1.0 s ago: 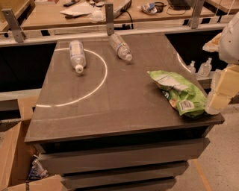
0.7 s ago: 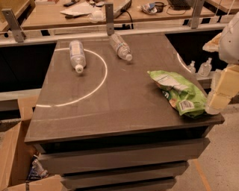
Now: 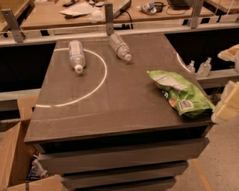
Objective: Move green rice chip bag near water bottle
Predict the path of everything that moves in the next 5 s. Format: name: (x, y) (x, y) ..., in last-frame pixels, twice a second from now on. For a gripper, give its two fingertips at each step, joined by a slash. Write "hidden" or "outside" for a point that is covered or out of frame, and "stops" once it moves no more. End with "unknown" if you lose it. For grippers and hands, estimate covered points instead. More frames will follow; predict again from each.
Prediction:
green rice chip bag: (182, 94) (182, 94) (182, 94) (182, 94) (182, 94) (182, 94) (181, 93) (179, 90) (179, 79) (173, 73) (168, 66)
robot gripper: (215, 120)/(219, 56) (222, 127)/(235, 65) (225, 131)/(238, 72) (220, 129)/(238, 77) (212, 128)/(234, 81) (201, 126)/(222, 85) (197, 118)/(210, 92) (195, 109)/(201, 96) (193, 98)/(196, 94) (185, 89)/(188, 85) (179, 79)/(181, 75)

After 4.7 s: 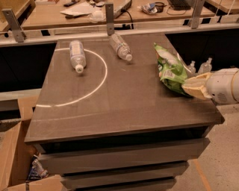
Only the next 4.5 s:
green rice chip bag: (171, 70) (167, 64) (161, 57) (155, 51) (149, 47) (147, 46) (146, 48) (146, 49) stops
robot gripper: (183, 87)/(185, 82) (177, 74)/(179, 71) (172, 62)/(174, 59) (167, 51)/(168, 48) (161, 47)/(162, 44) (158, 46)/(160, 43) (154, 50)/(158, 41) (151, 57)/(162, 38) (152, 67)/(176, 31) (158, 67)/(182, 32)

